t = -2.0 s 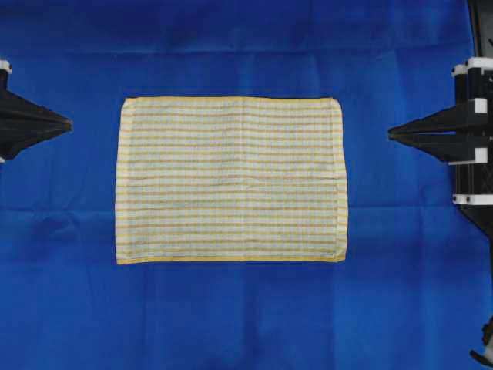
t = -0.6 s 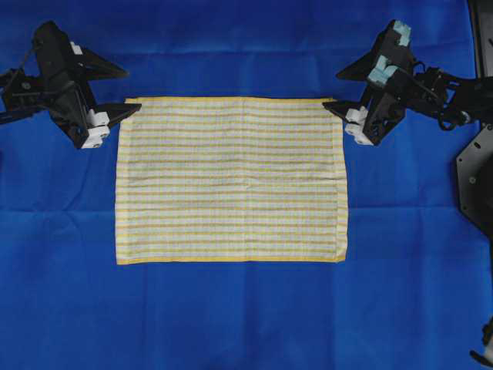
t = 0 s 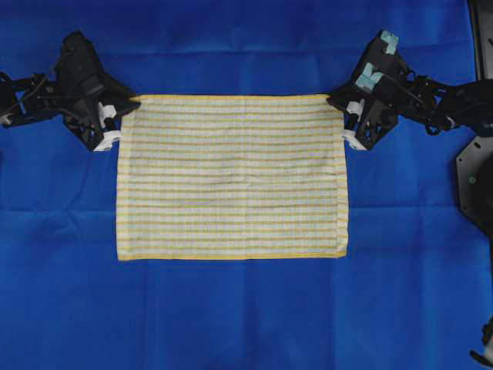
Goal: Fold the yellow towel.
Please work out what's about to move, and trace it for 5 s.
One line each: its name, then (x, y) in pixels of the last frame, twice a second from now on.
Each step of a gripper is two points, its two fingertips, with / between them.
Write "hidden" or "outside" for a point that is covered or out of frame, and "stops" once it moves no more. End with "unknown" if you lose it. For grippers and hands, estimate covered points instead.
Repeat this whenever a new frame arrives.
yellow checked towel: (232, 177) (232, 175) (232, 172) (232, 175) (231, 193) (231, 209) stops
robot's left gripper: (134, 95)/(138, 105) (135, 98)/(137, 102) (135, 89)/(137, 93) (136, 100)/(138, 105) (139, 158)/(139, 164) (128, 218)/(128, 224) (127, 226)/(126, 232) (129, 212)/(123, 248) (136, 165)/(136, 204) (136, 152)/(139, 189) (137, 161)/(140, 185)
robot's right gripper: (331, 100)/(335, 94) (330, 99)/(334, 94) (334, 92)/(338, 87) (332, 102)/(336, 97) (337, 156)/(339, 150) (339, 212)/(340, 206) (333, 238)/(334, 231) (333, 264)/(338, 224) (332, 201)/(343, 164) (332, 189)/(347, 155) (331, 188)/(340, 167)

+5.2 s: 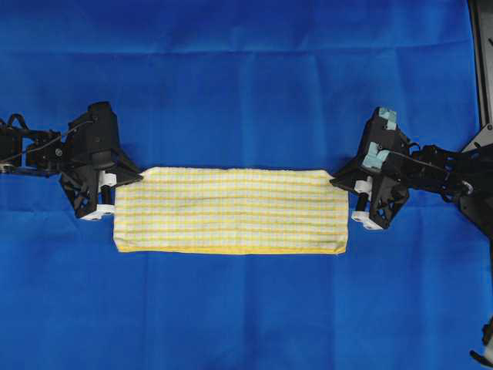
yellow checked towel: (230, 210) (227, 208) (229, 176) (236, 155) (253, 137) (269, 129) (272, 138) (269, 145) (265, 153) (252, 163) (241, 165)
robot's left gripper: (138, 173)/(138, 177) (135, 172)/(135, 176) (128, 161)/(128, 166) (133, 166)/(133, 171) (173, 230)/(172, 236) (250, 255)/(249, 260) (288, 262)/(287, 267) (318, 261)/(317, 266) (275, 252)/(275, 256) (234, 256)/(233, 261) (228, 262)/(227, 267)
robot's right gripper: (334, 181)/(336, 176) (330, 175)/(332, 169) (342, 169)/(343, 163) (336, 142)/(338, 136) (329, 57)/(333, 53) (293, 19)/(297, 15) (281, 16)/(286, 11) (312, 17)/(316, 12) (276, 25)/(281, 20) (230, 41)/(234, 36) (216, 48)/(219, 42)

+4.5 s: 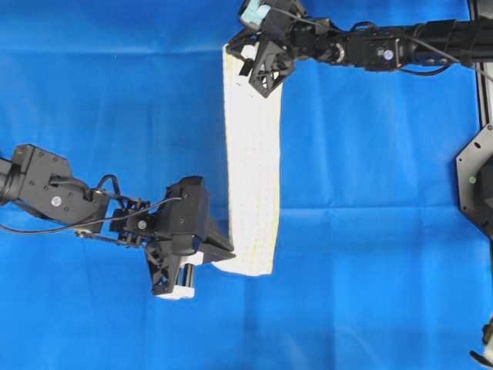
yellow checked towel: (253, 163) (241, 165) (229, 167) (229, 167) (229, 167) (229, 167) (229, 167) (228, 163) (228, 159) (227, 157) (227, 161)
robot's left gripper: (234, 256)/(234, 261) (228, 262)/(227, 267) (207, 248)/(202, 281) (182, 144)/(183, 175) (175, 112)/(178, 144) (181, 51)/(194, 91) (190, 34)/(207, 68) (200, 49)/(207, 63) (206, 56)/(208, 61) (207, 49)/(209, 54) (202, 69)/(204, 74)
robot's right gripper: (231, 41)/(235, 36) (216, 48)/(219, 42) (208, 66)/(227, 33) (251, 84)/(269, 48) (275, 101)/(292, 63) (268, 64)/(292, 31) (261, 65)/(286, 38) (263, 66)/(281, 49) (265, 54)/(270, 50) (262, 42)/(267, 38) (262, 68)/(267, 63)

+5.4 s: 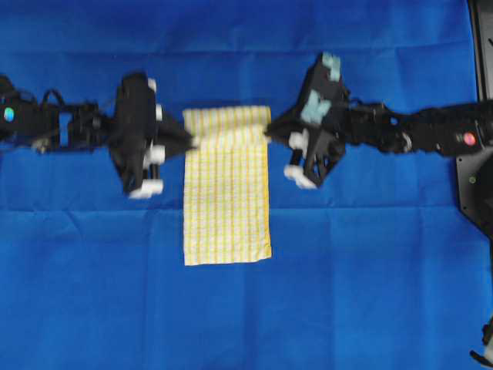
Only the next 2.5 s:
yellow checked towel: (226, 186) (226, 200) (226, 207) stops
robot's left gripper: (199, 141)/(199, 147) (191, 215)/(190, 222) (193, 242)/(192, 249) (194, 230)/(190, 258) (156, 222)/(149, 253) (99, 201)/(88, 233)
robot's right gripper: (267, 130)/(271, 123) (268, 200)/(270, 192) (265, 227)/(266, 219) (261, 241)/(266, 216) (295, 234)/(300, 191) (360, 212)/(358, 167)

